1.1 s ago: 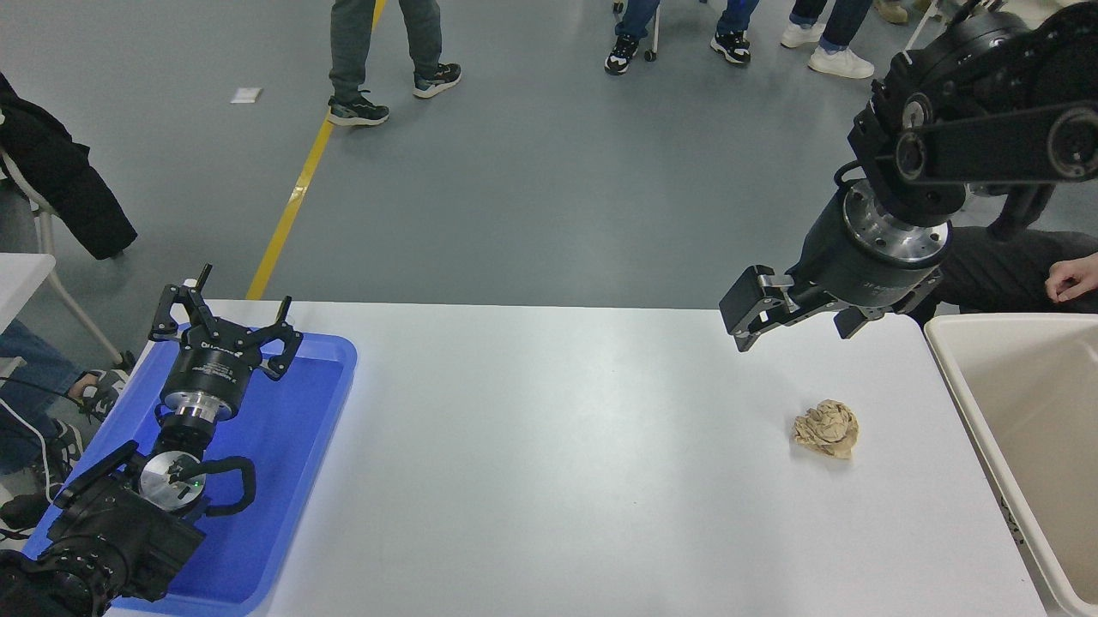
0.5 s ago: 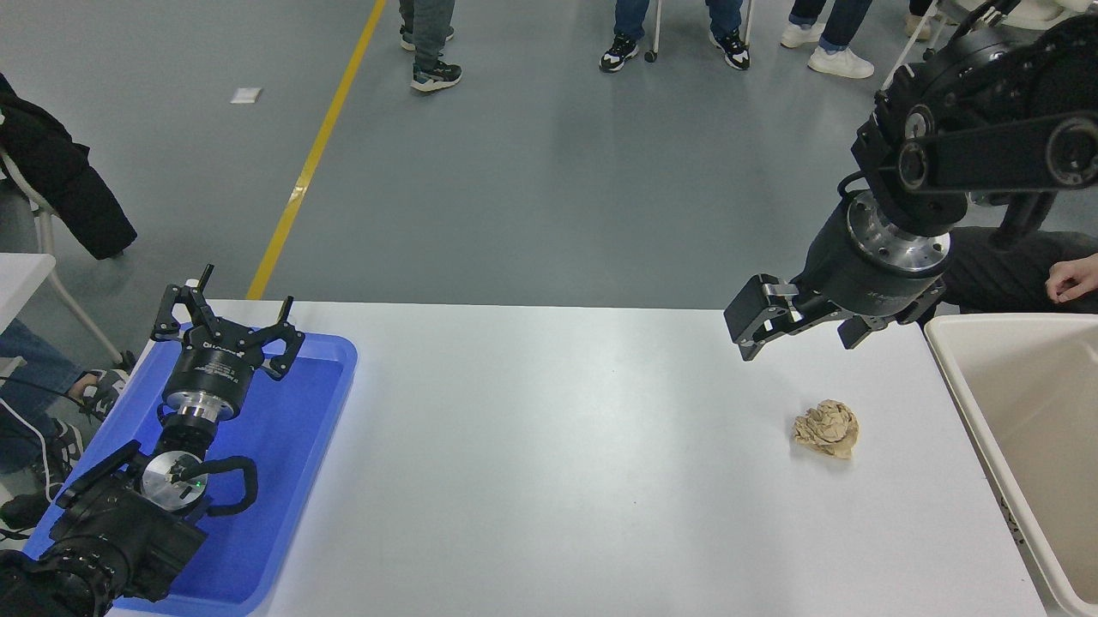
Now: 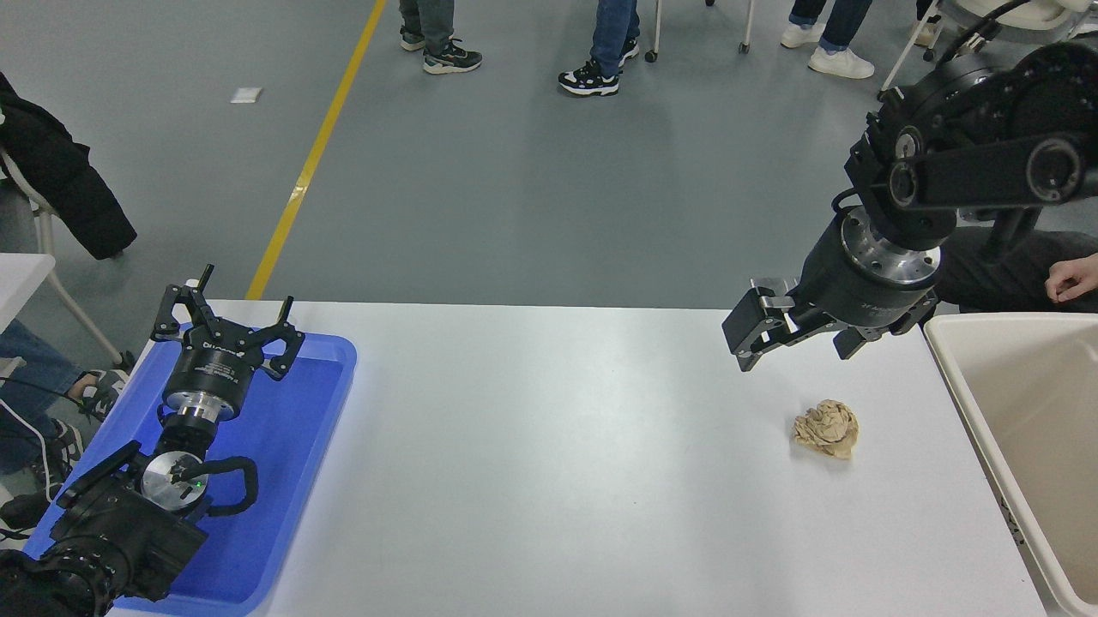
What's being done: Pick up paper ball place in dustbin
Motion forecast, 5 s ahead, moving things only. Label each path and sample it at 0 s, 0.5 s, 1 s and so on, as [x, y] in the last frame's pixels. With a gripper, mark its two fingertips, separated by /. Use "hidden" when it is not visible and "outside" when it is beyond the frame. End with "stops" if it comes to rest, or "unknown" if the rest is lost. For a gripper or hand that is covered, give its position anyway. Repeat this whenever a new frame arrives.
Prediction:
crumpled brown paper ball: [827, 428] [827, 428] [827, 428] [827, 428] [827, 428] [827, 428] [825, 432] [862, 374] [896, 323] [934, 297] [964, 303]
robot's right gripper: [752, 361]/[842, 350] [795, 344]/[878, 331] [806, 352]/[878, 340] [808, 374]/[874, 367] [805, 392]/[870, 390] [797, 412]/[855, 413] [822, 423]/[825, 423] [860, 363]/[860, 363] [898, 291]/[898, 291] [917, 279]/[917, 279] [1030, 297]/[1030, 297]

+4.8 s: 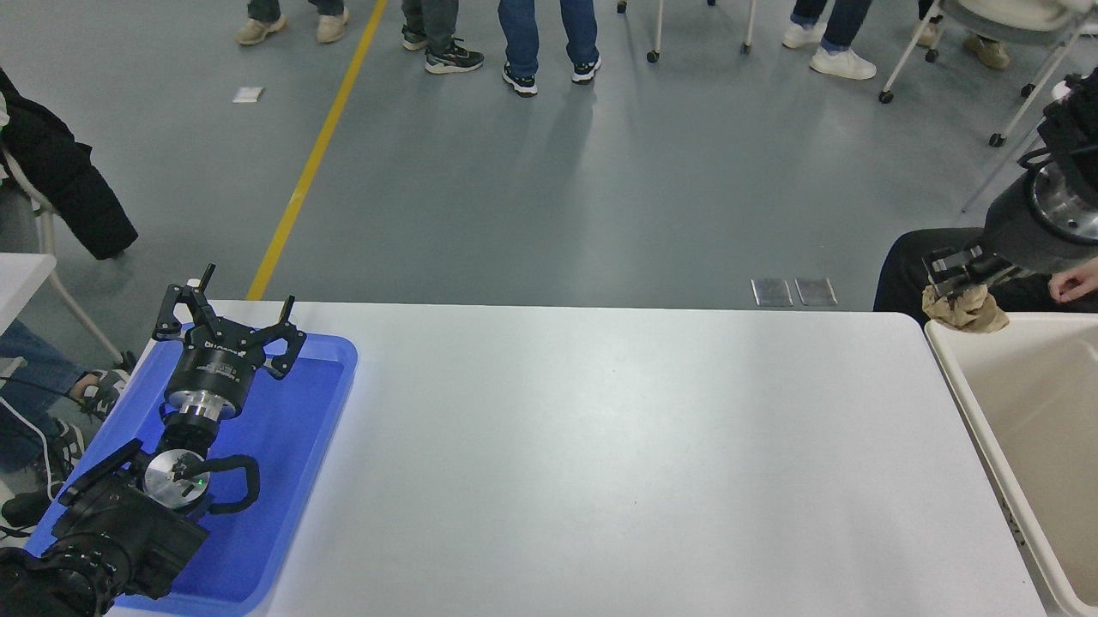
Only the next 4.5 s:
crumpled brown paper ball: [964, 303] hidden hidden [1077, 464] hidden hidden hidden hidden hidden hidden
robot's right gripper: [969, 289]/[969, 289] outside outside [1055, 446]/outside [1044, 431]/outside [1026, 351]/outside [953, 211]/[977, 268] [881, 133]/[859, 201] [859, 162]/[809, 220] [826, 231]/[775, 283]

